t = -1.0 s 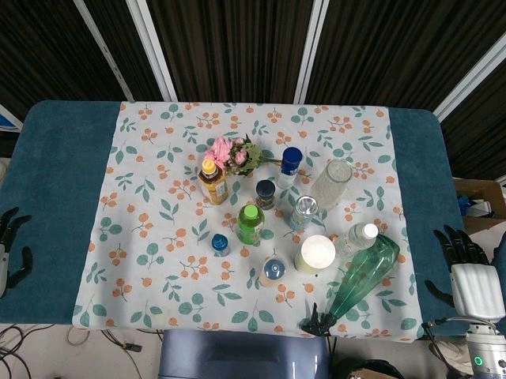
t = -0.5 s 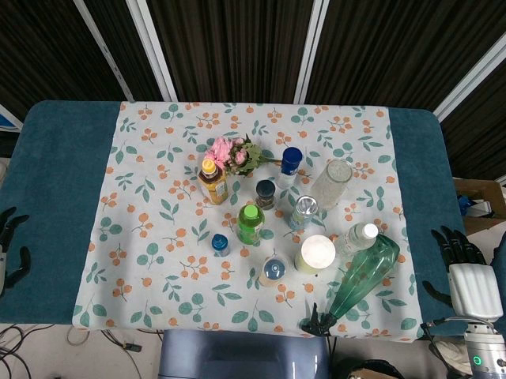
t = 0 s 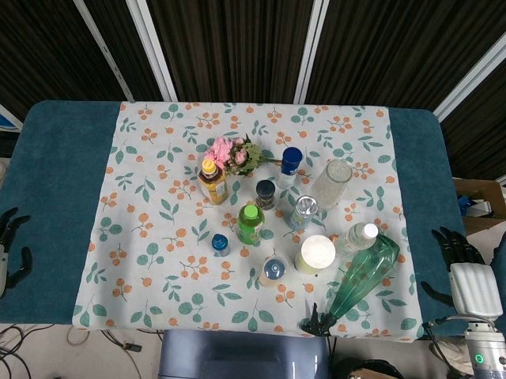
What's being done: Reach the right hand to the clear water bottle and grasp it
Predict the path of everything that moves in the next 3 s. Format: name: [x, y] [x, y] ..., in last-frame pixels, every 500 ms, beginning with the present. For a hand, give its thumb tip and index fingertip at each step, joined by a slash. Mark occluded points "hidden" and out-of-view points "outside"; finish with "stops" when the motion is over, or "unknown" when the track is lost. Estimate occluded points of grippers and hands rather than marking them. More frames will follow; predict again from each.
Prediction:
right robot hand: [422, 283]/[432, 231] [395, 271]/[408, 218] [361, 255]/[369, 205] [345, 249]/[352, 205] [348, 257]/[350, 219] [345, 255]/[345, 233] [344, 247]/[345, 226]

